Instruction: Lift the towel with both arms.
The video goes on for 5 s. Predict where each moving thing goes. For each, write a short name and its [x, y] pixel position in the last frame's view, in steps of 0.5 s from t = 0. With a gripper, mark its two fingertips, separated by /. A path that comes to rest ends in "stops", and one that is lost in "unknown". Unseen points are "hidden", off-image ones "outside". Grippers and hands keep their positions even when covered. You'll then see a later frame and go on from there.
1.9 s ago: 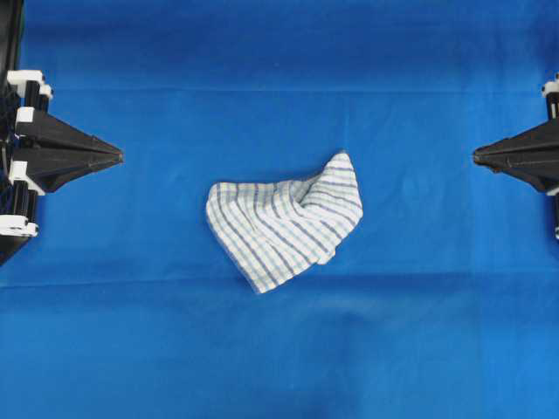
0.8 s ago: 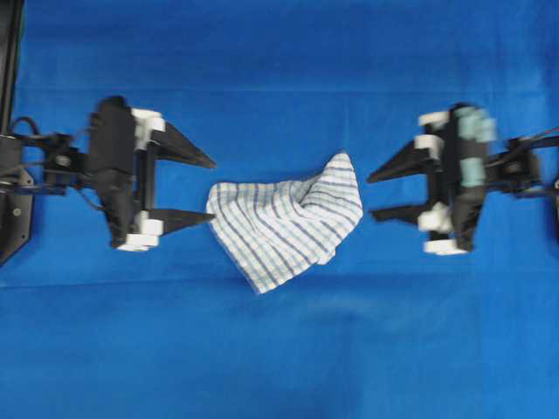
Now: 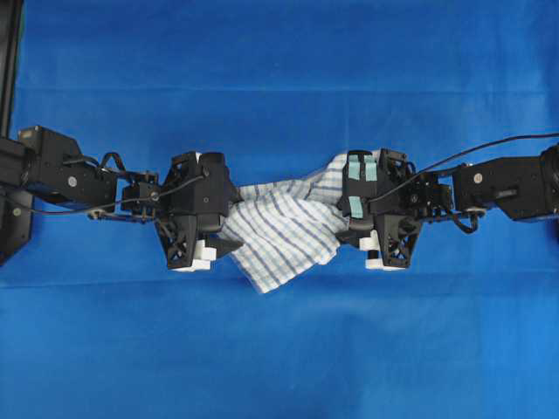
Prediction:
blue-striped white towel: [285, 222] [287, 222] [288, 207] [280, 157] [276, 126] [282, 136] [297, 185] [297, 185] [294, 183] [293, 182] [290, 180]
robot's left gripper: [247, 197]/[245, 248] [249, 221]/[249, 226] [252, 203]/[251, 209] [229, 149]/[229, 157] [202, 91]/[202, 101] [206, 54]/[207, 140] [211, 83]/[211, 164] [262, 160]/[257, 230] [290, 199]/[285, 258] [287, 208]/[282, 263] [279, 231]/[278, 241]
robot's right gripper: [340, 246]/[340, 199] [335, 232]/[335, 212] [332, 212]/[332, 189] [341, 153]/[342, 123] [345, 108]/[347, 73] [341, 118]/[350, 29] [340, 147]/[348, 72] [343, 207]/[346, 147] [348, 227]/[349, 175] [351, 234]/[351, 184] [344, 203]/[345, 187]

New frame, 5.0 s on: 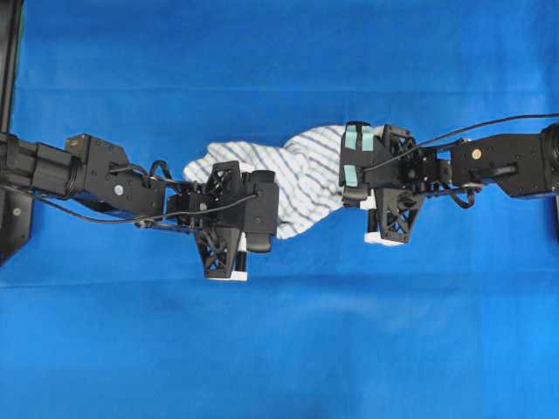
blue-striped white towel: [290, 180] [287, 177] [274, 166] [255, 126] [241, 115] [247, 117] [272, 166] [283, 189] stops
robot's left gripper: [279, 230]/[278, 241] [272, 226]/[272, 231] [245, 177]/[245, 184] [200, 120]/[199, 129] [170, 96]/[169, 105] [181, 89]/[179, 118] [175, 57]/[171, 152] [223, 151]/[214, 222] [233, 184]/[227, 242] [234, 207]/[227, 259] [234, 225]/[232, 242]
robot's right gripper: [344, 203]/[345, 187] [343, 198]/[344, 182] [343, 156]/[345, 135] [340, 101]/[343, 75] [343, 82]/[346, 53] [337, 89]/[341, 54] [335, 118]/[345, 33] [333, 188]/[340, 121] [334, 221]/[339, 167] [331, 235]/[336, 186] [329, 231]/[332, 194]

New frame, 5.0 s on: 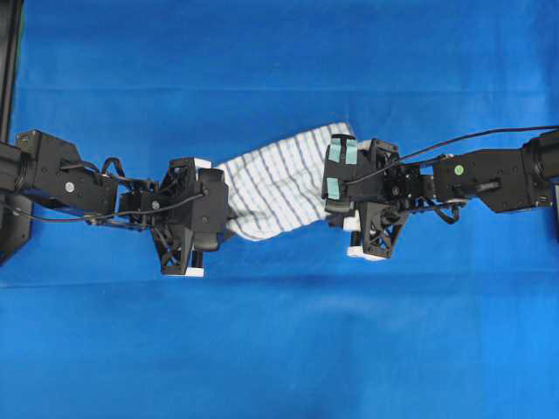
blue-striped white towel: [283, 188] [278, 190] [269, 178] [259, 134] [253, 86] [250, 85] [256, 141] [261, 179] stops
robot's left gripper: [234, 227]/[232, 241] [230, 225]/[229, 230] [232, 178]/[232, 184] [211, 132]/[211, 139] [179, 75]/[179, 85] [176, 70]/[176, 85] [179, 37]/[176, 137] [214, 127]/[210, 202] [237, 181]/[235, 242] [244, 217]/[239, 272] [244, 228]/[241, 261]
robot's right gripper: [329, 230]/[332, 195] [330, 220]/[332, 201] [323, 186]/[325, 163] [332, 130]/[335, 100] [344, 84]/[349, 49] [345, 86]/[350, 46] [340, 113]/[352, 22] [327, 182]/[336, 113] [322, 224]/[325, 168] [317, 246]/[319, 196] [314, 243]/[315, 206]

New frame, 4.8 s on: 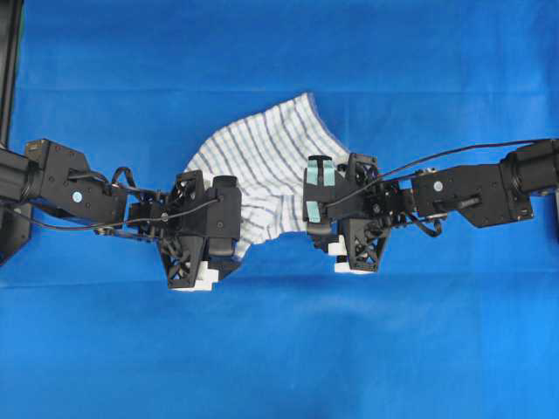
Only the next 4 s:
blue-striped white towel: [261, 179] [262, 178] [263, 177] [249, 169] [236, 157] [225, 138] [208, 149] [190, 160] [180, 166]
robot's left gripper: [246, 220]/[241, 272] [240, 241]/[240, 246] [235, 236]/[235, 242] [226, 200]/[225, 207] [193, 142]/[193, 150] [167, 88]/[166, 98] [162, 82]/[162, 94] [147, 37]/[139, 145] [152, 51]/[145, 153]
robot's right gripper: [314, 249]/[316, 201] [315, 231]/[315, 214] [318, 225]/[318, 207] [325, 186]/[327, 165] [338, 137]/[342, 111] [354, 97]/[359, 67] [359, 95]/[363, 63] [354, 116]/[369, 23] [351, 125]/[366, 37]

